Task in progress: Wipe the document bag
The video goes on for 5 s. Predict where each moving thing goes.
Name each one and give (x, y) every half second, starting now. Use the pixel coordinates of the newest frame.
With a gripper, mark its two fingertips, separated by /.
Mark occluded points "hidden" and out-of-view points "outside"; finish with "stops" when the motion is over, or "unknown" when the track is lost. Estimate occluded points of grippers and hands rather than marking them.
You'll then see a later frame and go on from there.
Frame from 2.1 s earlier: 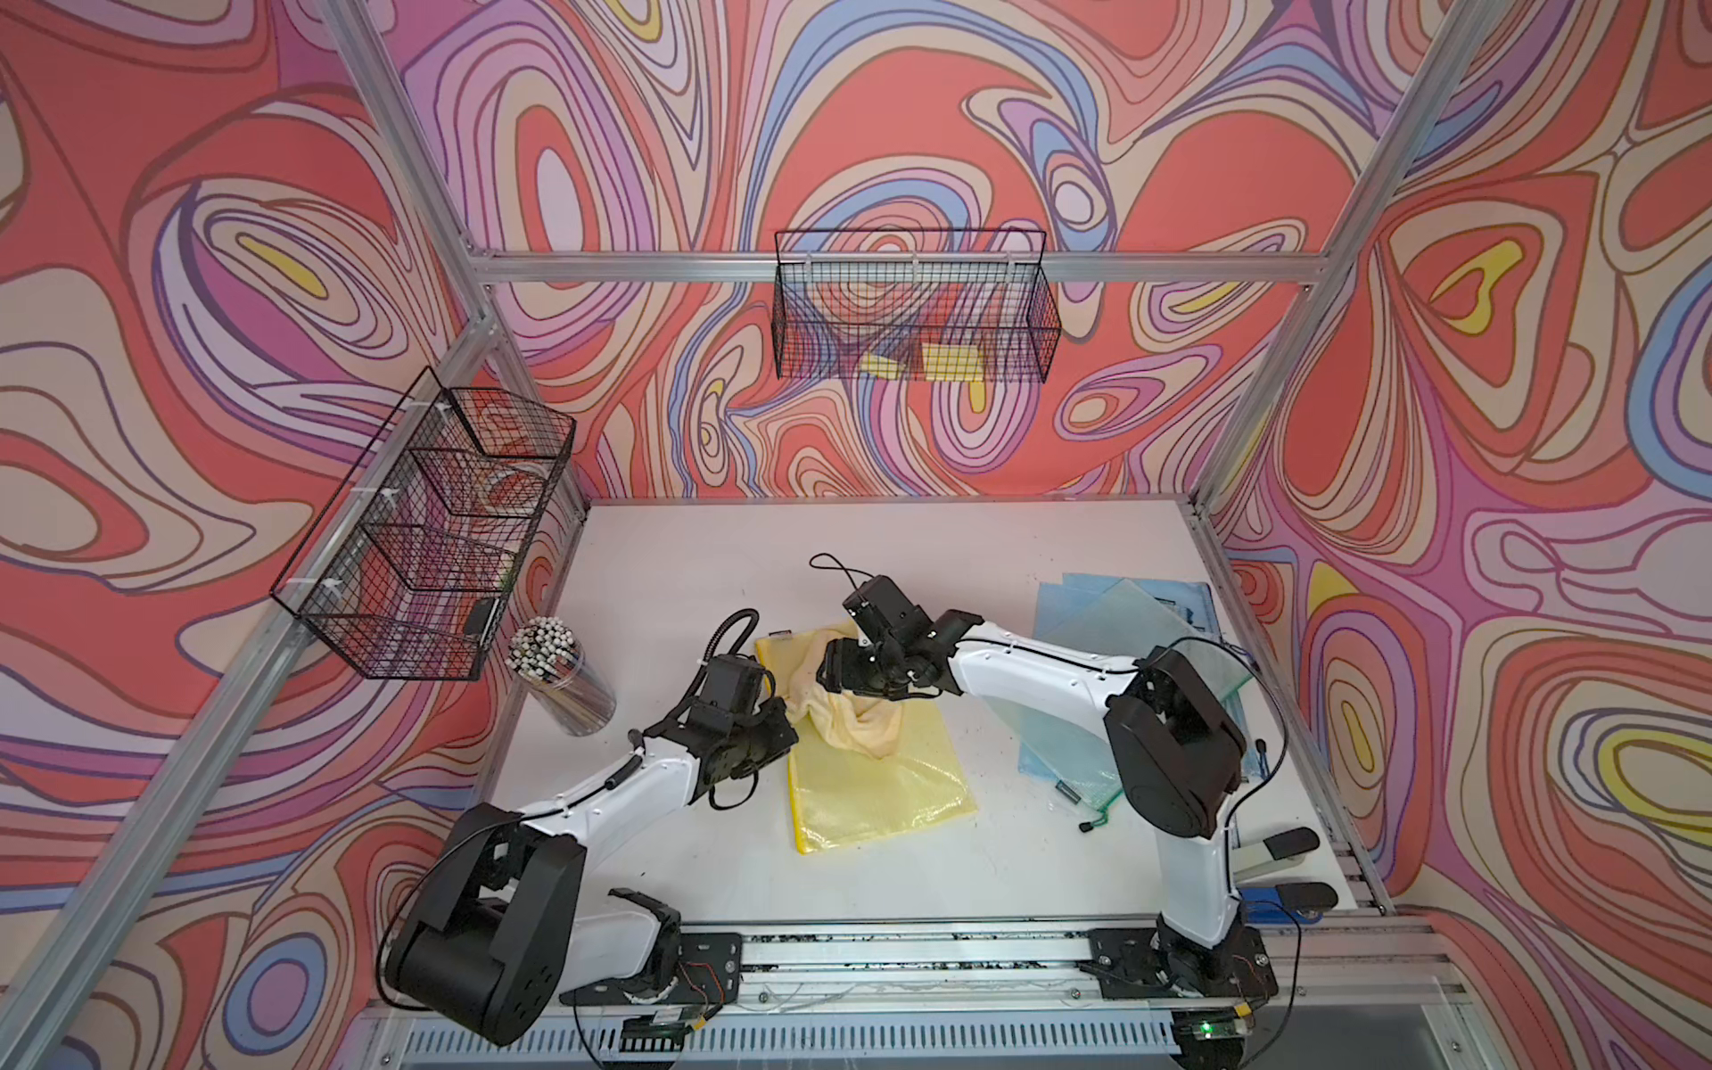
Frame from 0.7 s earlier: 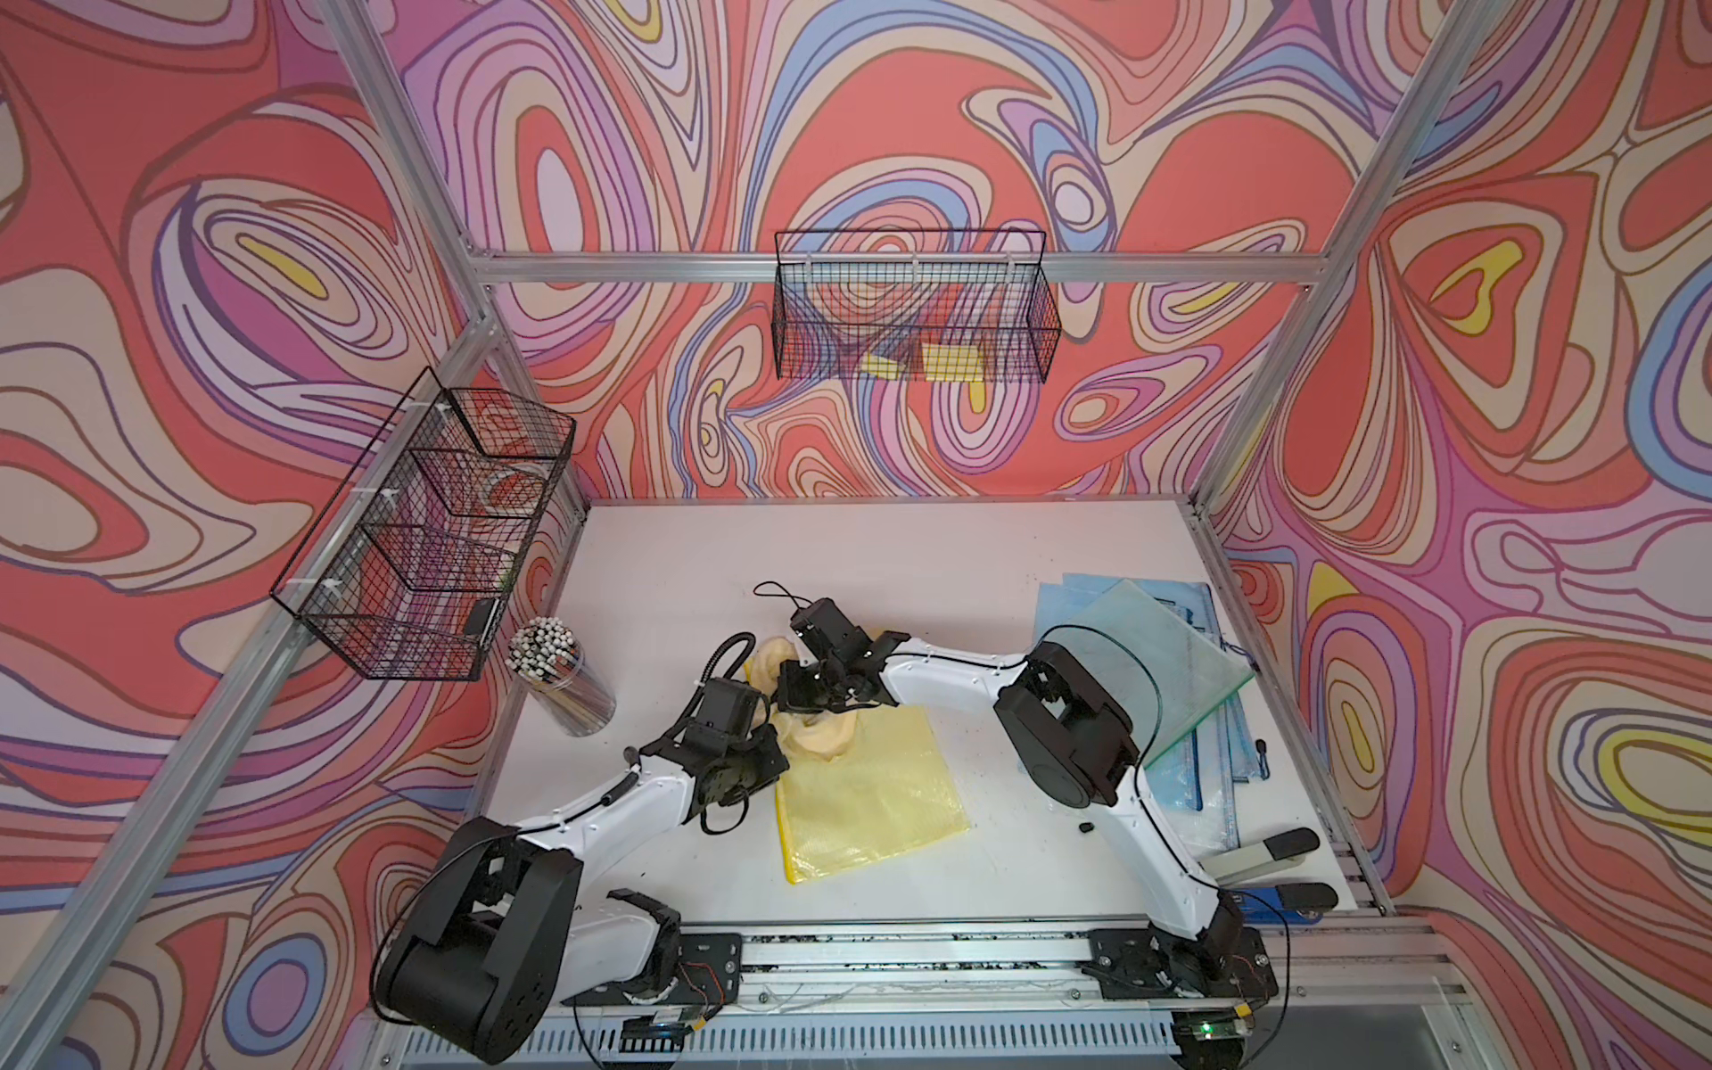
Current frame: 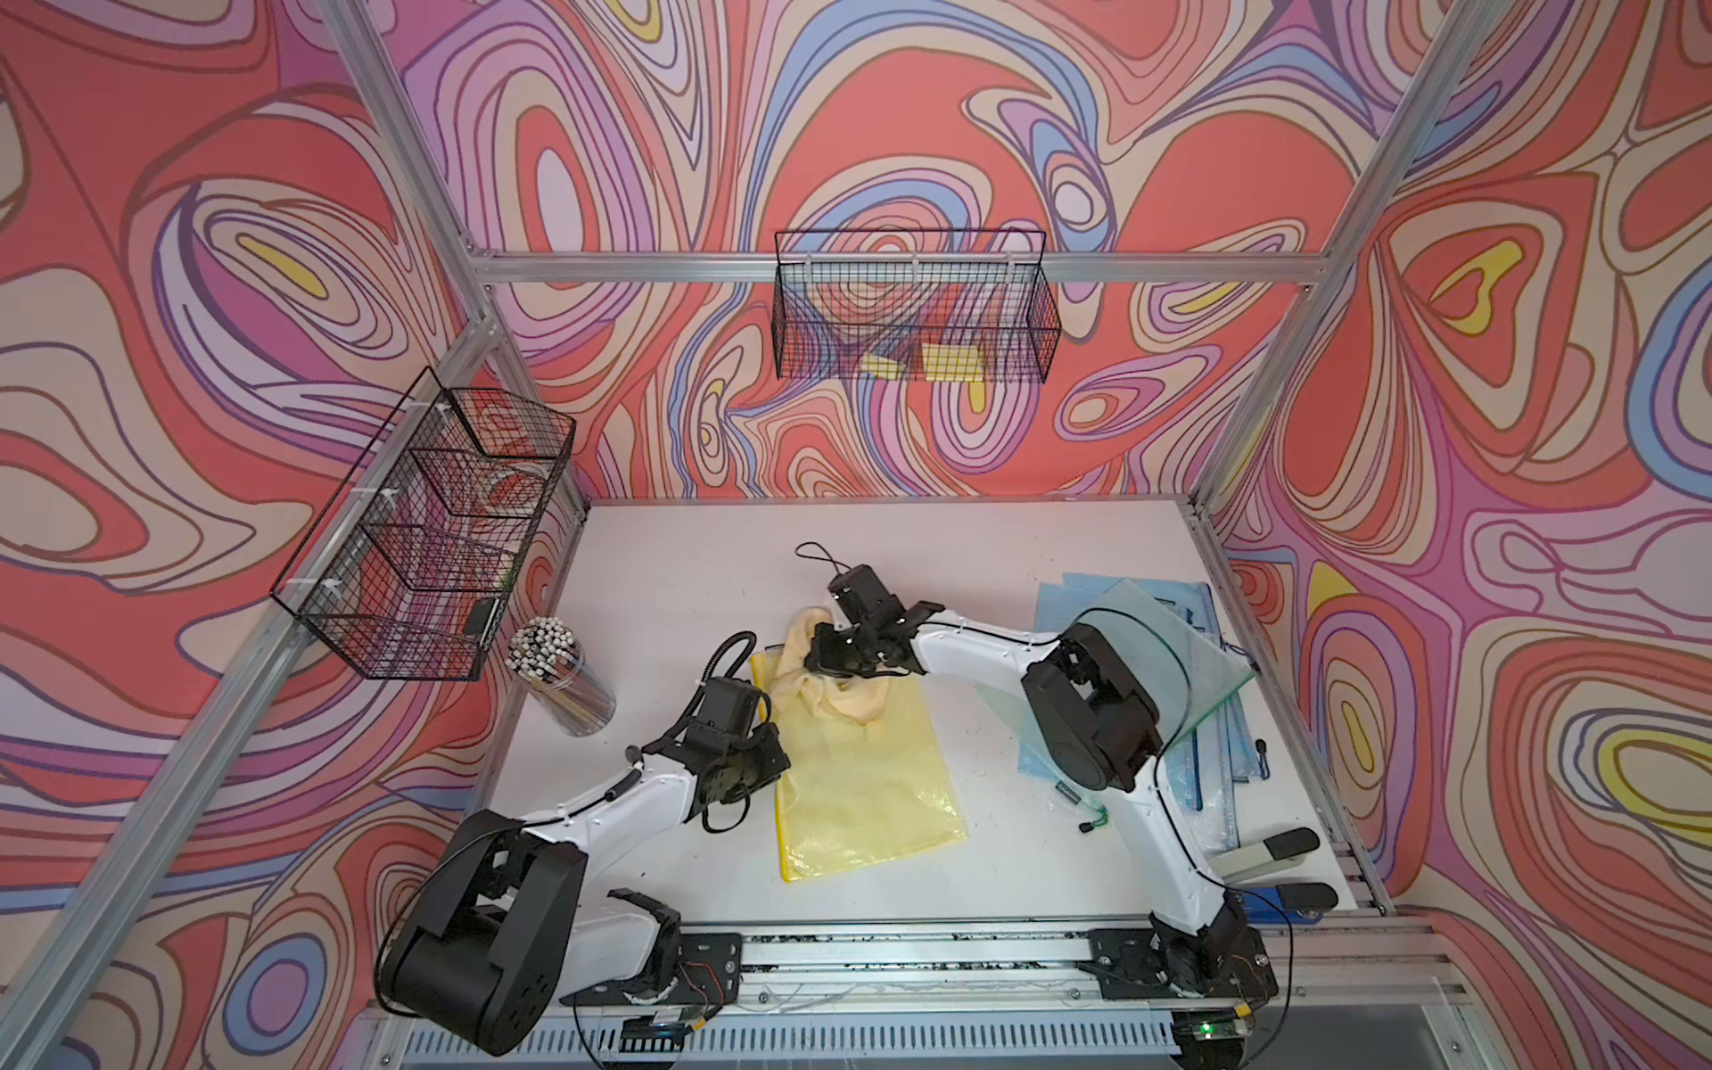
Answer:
yellow translucent document bag: (859, 757) (856, 757) (860, 755) (861, 754) (863, 748) (864, 744) (864, 746) (867, 746) (859, 746) (855, 742) (835, 725)
pale orange wiping cloth: (829, 674) (821, 666) (819, 683) (873, 682) (858, 702) (834, 727) (851, 739) (915, 728) (840, 765) (890, 753) (846, 785)
robot's left gripper: (780, 761)/(780, 761) (780, 759)/(780, 759) (785, 756)/(785, 756) (784, 756)/(784, 756) (787, 753)/(787, 753) (788, 751)/(788, 751) (789, 748)/(789, 748) (790, 741)/(790, 741) (786, 742)/(786, 742) (785, 741)/(785, 741) (765, 724)/(765, 724)
robot's right gripper: (808, 661)/(810, 662) (807, 657)/(808, 657) (853, 646)/(854, 646) (836, 685)/(837, 685) (835, 687)/(836, 687) (867, 707)/(868, 708) (814, 730)/(815, 730) (897, 721)/(898, 722) (801, 763)/(802, 763) (903, 742)/(904, 743) (788, 791)/(789, 792)

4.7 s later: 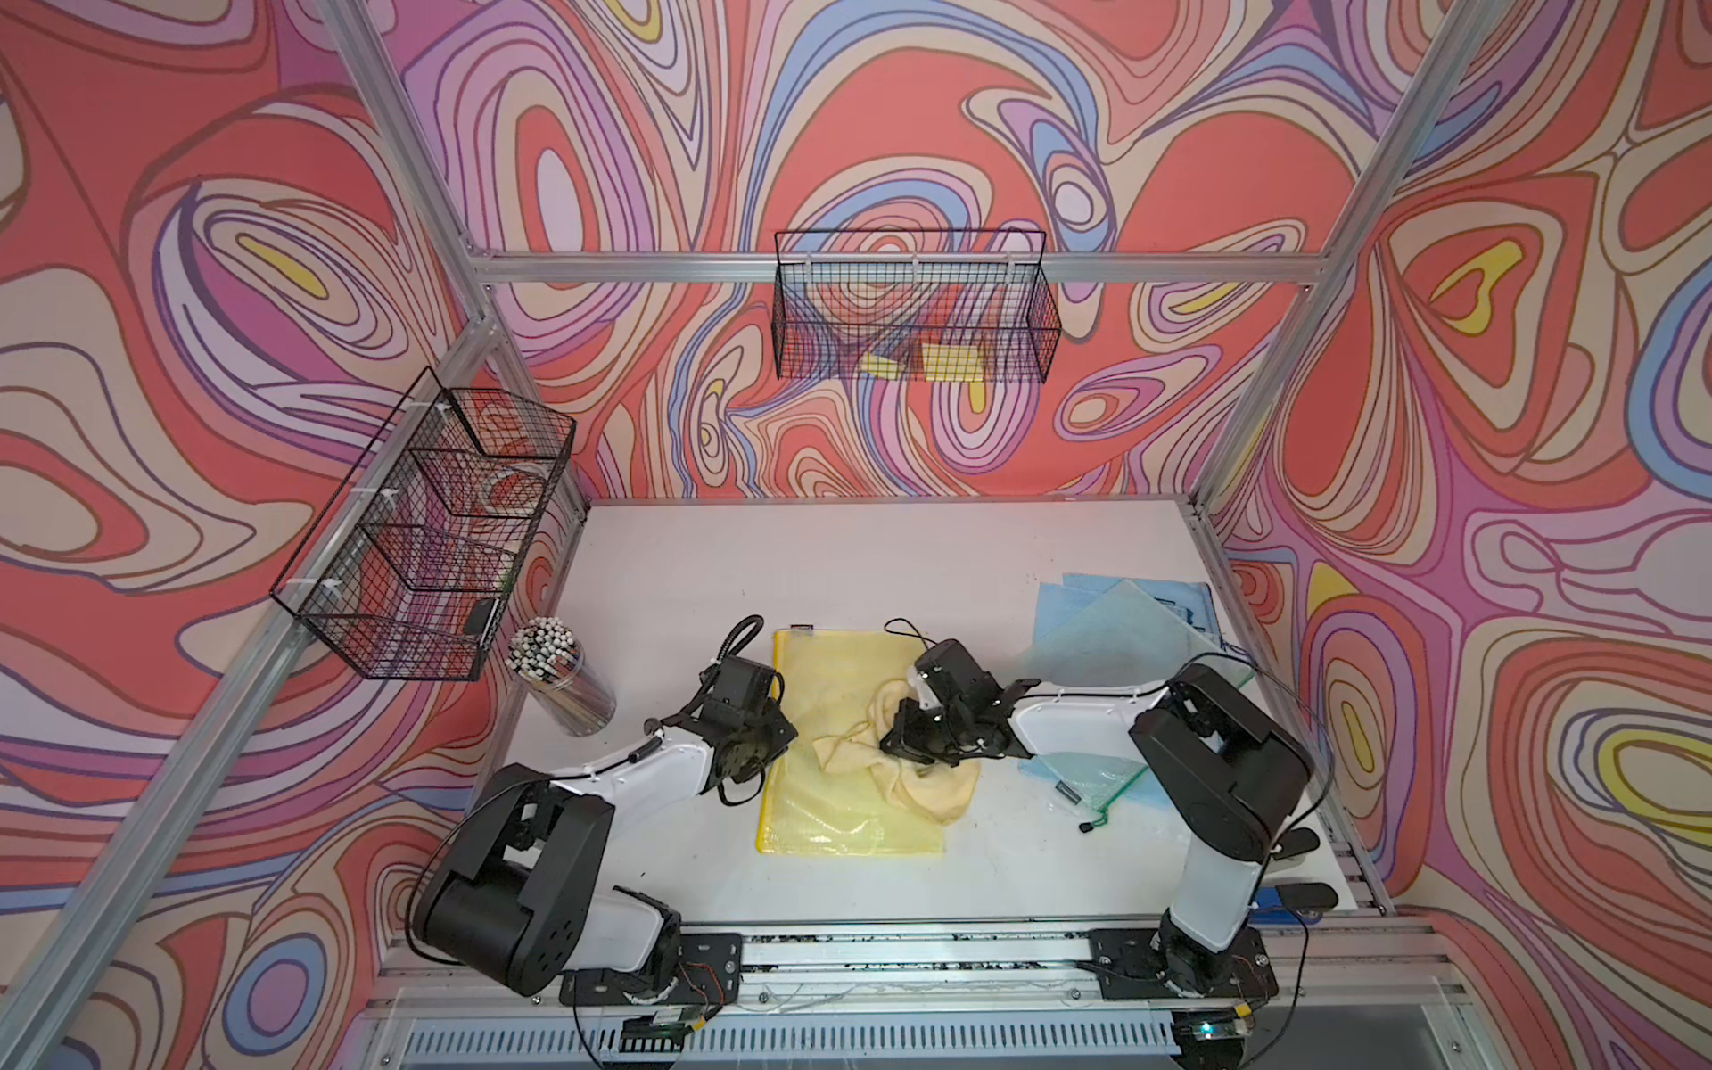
yellow translucent document bag: (853, 741) (827, 717) (816, 709) (816, 709) (816, 709) (740, 687) (711, 671) (758, 677) (806, 683) (841, 686) (851, 671)
pale orange wiping cloth: (907, 749) (816, 802) (944, 752) (808, 808) (958, 722) (958, 704) (951, 752) stops
robot's left gripper: (780, 736)/(780, 736) (763, 725)/(763, 725) (757, 738)/(757, 738) (757, 739)/(757, 739) (753, 737)/(753, 737) (705, 667)/(705, 667) (696, 617)/(696, 617) (779, 616)/(779, 616) (817, 598)/(817, 598) (820, 609)/(820, 609) (823, 616)/(823, 616)
robot's right gripper: (881, 748)/(882, 749) (789, 790)/(790, 790) (923, 738)/(924, 739) (788, 794)/(790, 794) (937, 707)/(938, 707) (953, 660)/(954, 660) (861, 725)/(917, 725) (875, 710)/(932, 699) (789, 786)/(846, 748) (797, 755)/(834, 739) (837, 723)/(839, 722)

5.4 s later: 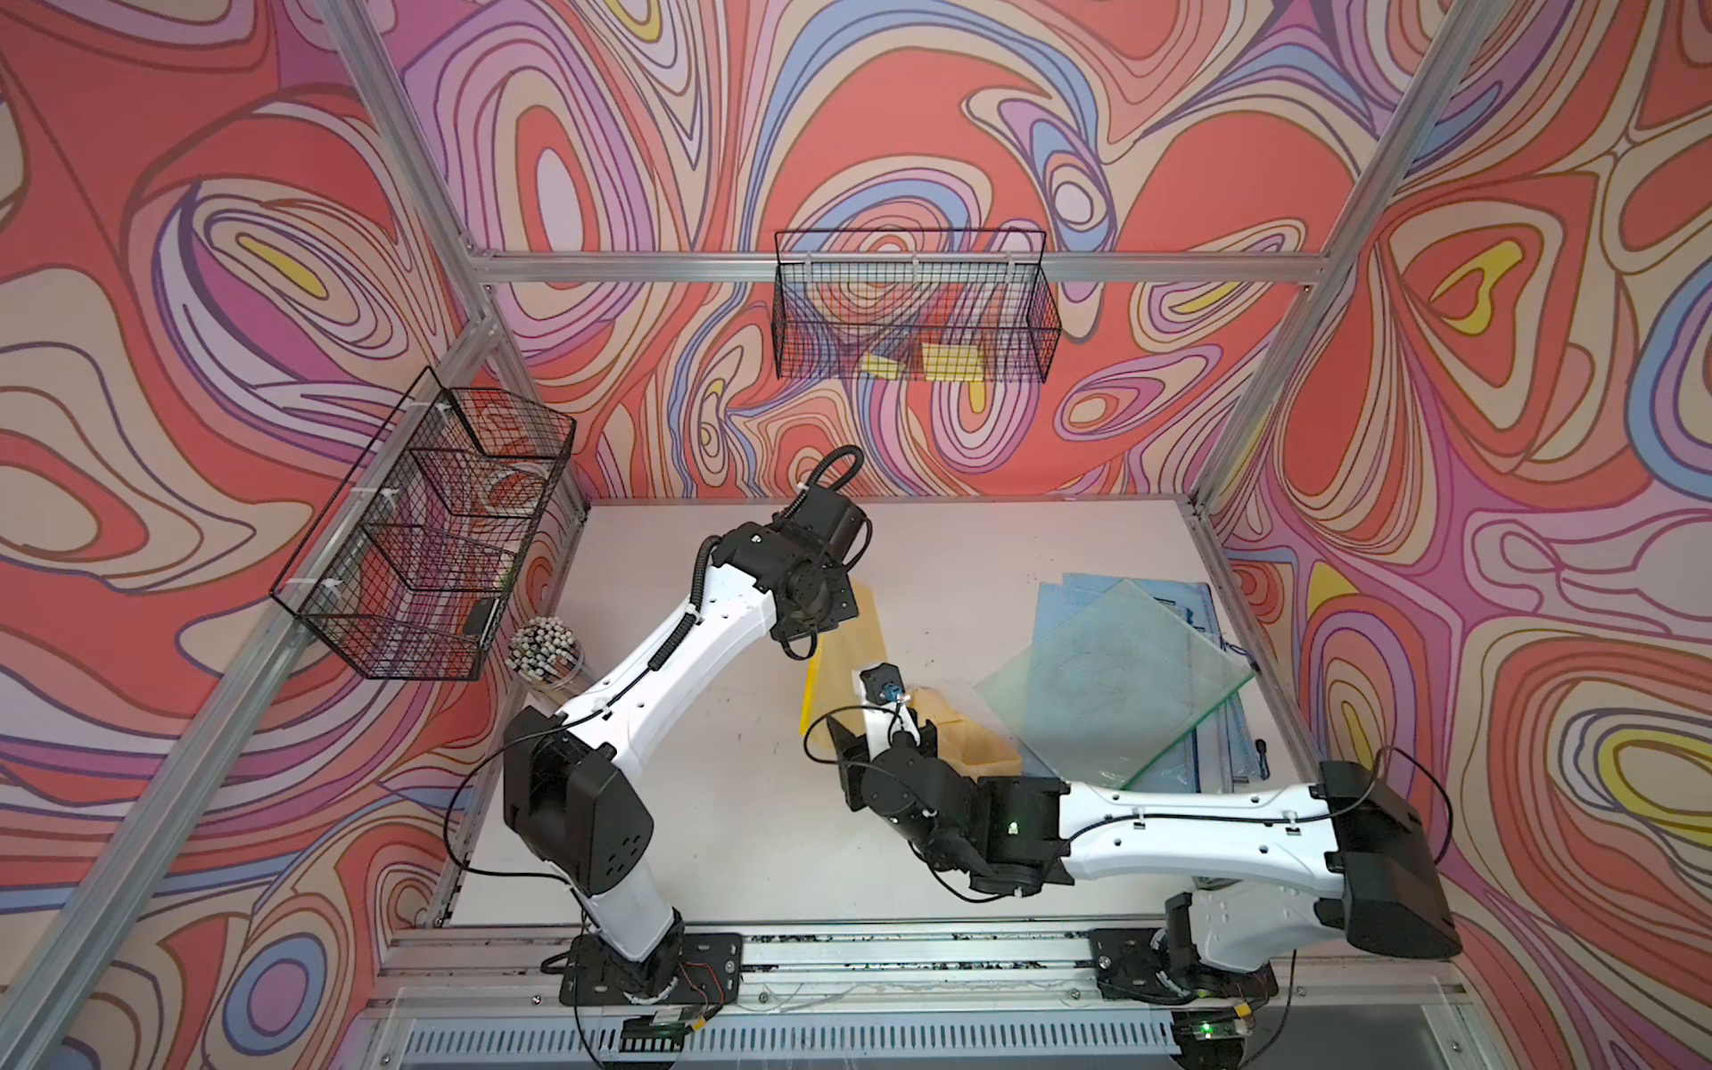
yellow translucent document bag: (848, 674) (845, 690) (851, 685) (851, 674) (940, 663) (1030, 653) (1071, 663) (1112, 673) (1132, 667) (1125, 675) (1121, 683)
robot's left gripper: (824, 616)/(824, 616) (826, 605)/(826, 605) (824, 612)/(824, 612) (807, 620)/(839, 610) (690, 614)/(758, 578) (692, 618)/(760, 582) (718, 620)/(783, 586) (736, 623)/(794, 595) (758, 627)/(812, 603) (756, 625)/(812, 602) (690, 623)/(760, 594)
robot's right gripper: (827, 721)/(864, 705) (791, 772)/(848, 742) (820, 724)/(846, 716) (840, 712)/(842, 712) (949, 635)/(951, 635) (1112, 610)/(1113, 610) (1136, 663)/(1137, 664) (1194, 651)/(1194, 652) (1240, 694)/(1241, 695) (1211, 715)/(1220, 740) (1178, 675)/(1222, 734)

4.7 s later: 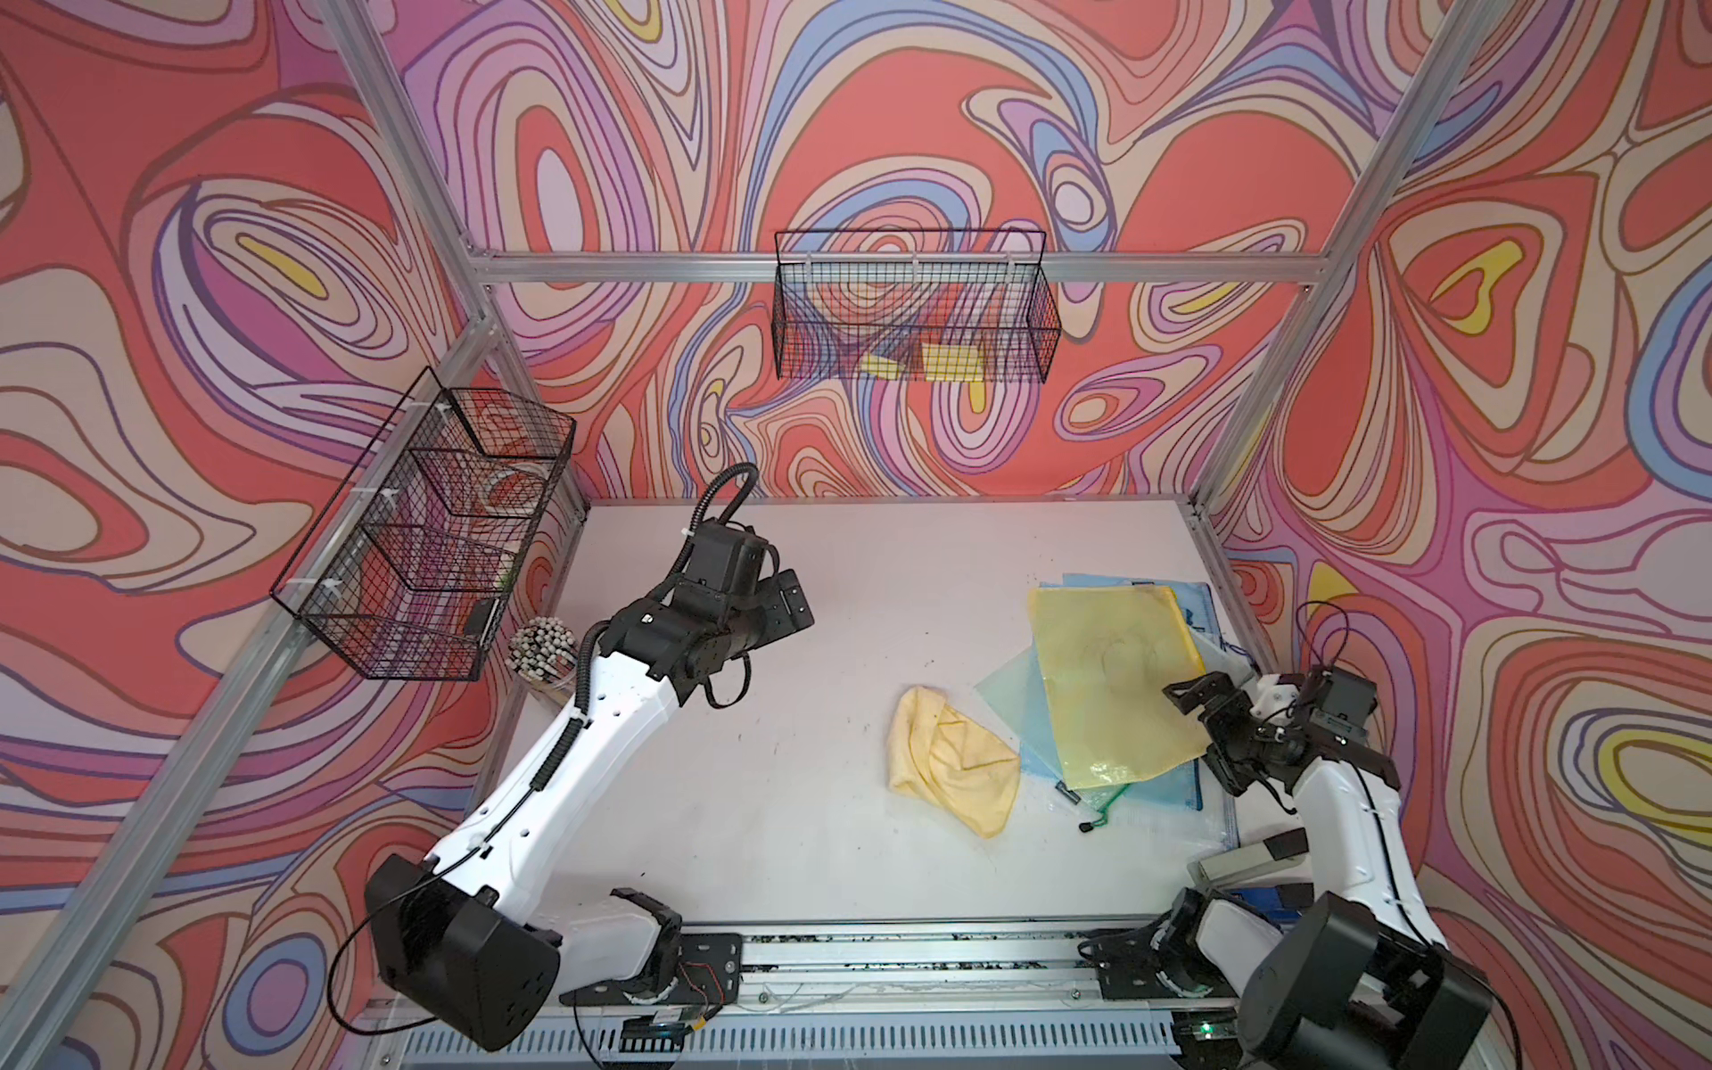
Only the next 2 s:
robot's left gripper: (742, 622)/(802, 597) (656, 628)/(727, 597) (624, 650)/(701, 636) (659, 681)/(727, 684) (657, 661)/(721, 659)
robot's right gripper: (1167, 690)/(1197, 748) (1193, 665)/(1243, 726) (1171, 617)/(1228, 666) (1096, 621)/(1162, 638) (1098, 634)/(1163, 648)

